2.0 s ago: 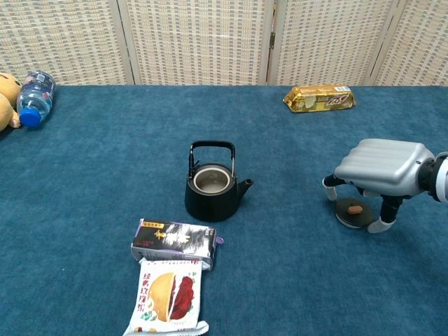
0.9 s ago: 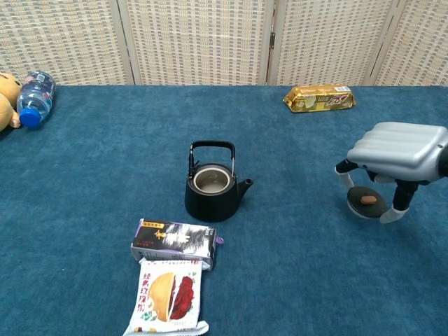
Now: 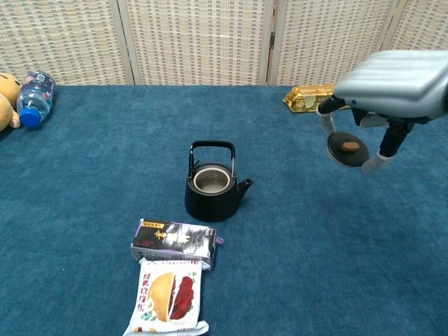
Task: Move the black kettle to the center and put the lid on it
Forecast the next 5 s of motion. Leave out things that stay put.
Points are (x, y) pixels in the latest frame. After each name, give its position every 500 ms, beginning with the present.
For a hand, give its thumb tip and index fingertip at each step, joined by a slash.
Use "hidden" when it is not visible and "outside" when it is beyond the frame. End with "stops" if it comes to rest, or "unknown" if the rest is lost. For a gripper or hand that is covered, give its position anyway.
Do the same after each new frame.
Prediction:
black kettle lid with wooden knob: (348, 150) (305, 140) (264, 141) (234, 150) (221, 155) (214, 160) (212, 166) stops
silver five-fingered robot hand: (364, 169)/(331, 134) (320, 158)/(290, 125) (277, 158)/(251, 125) (248, 168)/(223, 135) (234, 173)/(211, 140) (226, 178)/(204, 145) (224, 183)/(203, 151) (225, 185)/(204, 153) stops

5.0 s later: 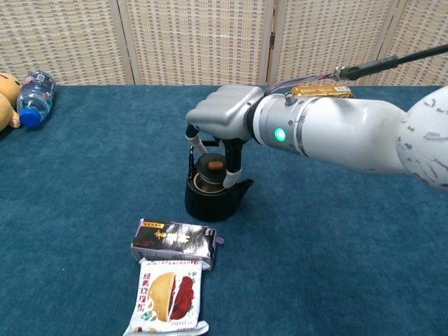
black kettle lid with wooden knob: (214, 169) (211, 176) stops
silver five-fingered robot hand: (226, 186)/(205, 154) (225, 186)/(203, 155) (225, 184)/(199, 153) (233, 178)/(211, 151) (222, 148)/(216, 160) (224, 150)/(220, 161) (225, 152)/(221, 164) (227, 150)/(225, 162) (225, 150)/(222, 162) (251, 128)/(240, 136) (338, 108)/(315, 107)

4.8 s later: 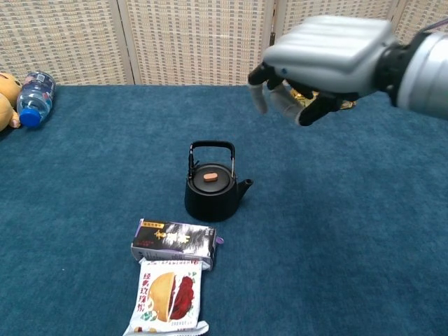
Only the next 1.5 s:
silver five-fingered robot hand: (286, 110)/(264, 112) (416, 106)/(390, 100) outside outside

